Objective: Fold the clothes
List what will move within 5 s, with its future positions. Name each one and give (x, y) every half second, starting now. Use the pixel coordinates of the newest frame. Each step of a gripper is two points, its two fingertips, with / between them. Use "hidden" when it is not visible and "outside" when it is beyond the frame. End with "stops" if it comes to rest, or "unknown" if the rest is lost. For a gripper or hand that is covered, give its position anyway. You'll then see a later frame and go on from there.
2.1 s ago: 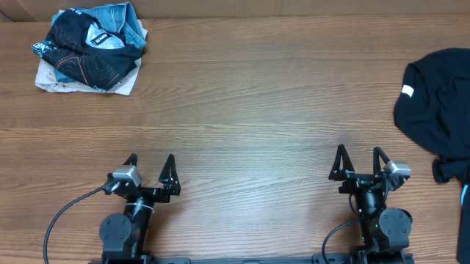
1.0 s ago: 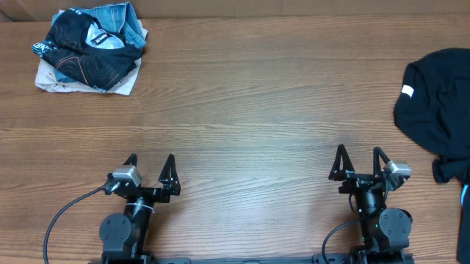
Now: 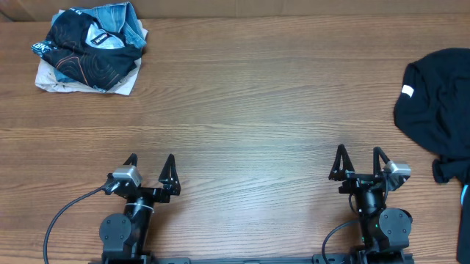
robot's right gripper: (340, 147)/(374, 149) (340, 147)/(374, 149) (340, 147)/(375, 149) (326, 153)/(359, 148) (317, 160)/(348, 142) (341, 127)/(386, 118) (393, 67)/(437, 74) (397, 83)/(436, 91) (407, 97)/(444, 107) (386, 105)/(419, 114) (384, 109)/(410, 116)

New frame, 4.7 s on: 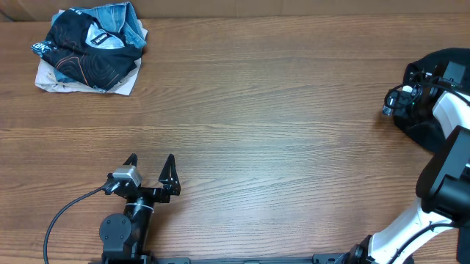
black t-shirt: (444, 114) (444, 114) (444, 114) (439, 116) (425, 122) (426, 126) (434, 122) (396, 116) (336, 117) (303, 123) (290, 124)
robot's right gripper: (383, 108)/(415, 116) (386, 111)/(406, 116) (397, 112)/(397, 112) (398, 93)/(398, 93) (390, 73)/(390, 73) (430, 49)/(430, 49) outside (385, 1)/(386, 1) (263, 43)/(263, 43) (183, 76)/(192, 73) (268, 49)/(306, 52)

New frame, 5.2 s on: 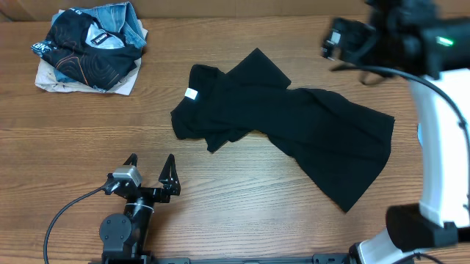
robot's left gripper: (135, 155)/(170, 154) (128, 157)/(163, 153) (146, 145)/(180, 156) (137, 133)/(177, 141) (178, 138)/(210, 139) (198, 145)/(231, 138) (204, 155)/(231, 145) (194, 150)/(217, 140) (204, 148)/(220, 142) (208, 150)/(208, 150) (171, 122)/(171, 122)
robot's right gripper: (326, 52)/(367, 64) (335, 67)/(374, 82) (333, 77)/(372, 91) (331, 72)/(370, 86) (331, 71)/(370, 87) (331, 71)/(370, 87) (332, 72)/(371, 87) (333, 73)/(371, 88) (333, 73)/(371, 88) (333, 72)/(371, 88) (333, 84)/(372, 101)

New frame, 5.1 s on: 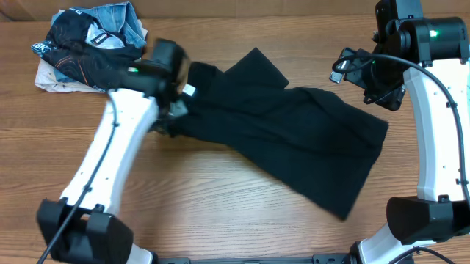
black t-shirt: (283, 125) (242, 136) stops
robot's left gripper: (156, 118)/(156, 118) (119, 125)/(124, 122) (105, 133)/(139, 113) (107, 133)/(143, 113) stops
robot's right gripper: (334, 83)/(372, 101) (327, 111)/(363, 130) (314, 129)/(350, 147) (281, 181)/(321, 192) (267, 222)/(304, 214) (267, 242)/(300, 228) (260, 248)/(291, 231) (267, 248)/(291, 236) (269, 248)/(290, 239) (270, 245)/(290, 239) (274, 241)/(300, 234)

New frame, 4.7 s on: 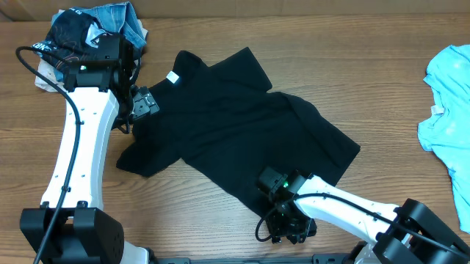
black t-shirt: (243, 136) (243, 136) (243, 136) (243, 136) (242, 135) (242, 134) (242, 134) (242, 134) (243, 134) (239, 130) (224, 120)
robot's left gripper: (107, 131)/(144, 112) (107, 130)/(144, 112) (107, 130)/(144, 112) (107, 130)/(144, 112) (117, 134)/(152, 116) (124, 157)/(158, 140) (107, 163)/(138, 143) (112, 161)/(142, 144) (128, 162)/(140, 156) (130, 152)/(130, 152) (116, 121)/(116, 121)
robot's right gripper: (276, 244)/(297, 239) (272, 239)/(299, 231) (275, 240)/(298, 233) (287, 236)/(288, 236) (290, 215)/(290, 215) (289, 209)/(289, 209) (288, 208)/(288, 208) (288, 208)/(289, 208) (288, 208)/(288, 208) (283, 201)/(283, 201) (284, 152)/(284, 152)

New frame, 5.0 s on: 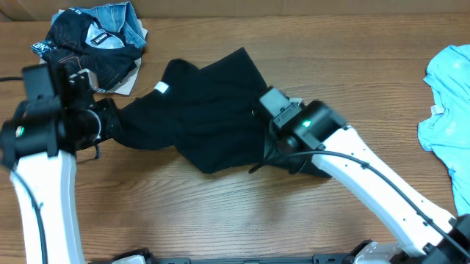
black t-shirt: (224, 120) (224, 114) (245, 119) (240, 123) (235, 113) (240, 96) (246, 95) (252, 105) (258, 115) (261, 119) (261, 119)
robot's left gripper: (116, 121)/(116, 121) (99, 117)/(99, 117) (71, 101)/(71, 101) (17, 98)/(17, 98) (54, 18)/(54, 17) (67, 44)/(67, 44) (56, 79)/(56, 79) (92, 10)/(92, 9) (145, 25)/(167, 14) (158, 51)/(196, 41) (143, 96)/(186, 84)
robot's right gripper: (284, 152)/(284, 152) (350, 86)/(350, 86) (417, 77)/(418, 77) (451, 52)/(451, 52) (432, 10)/(432, 10) (432, 28)/(432, 28) (467, 47)/(467, 47) outside outside/(393, 7) (370, 6)/(410, 28) (373, 40)/(417, 62)

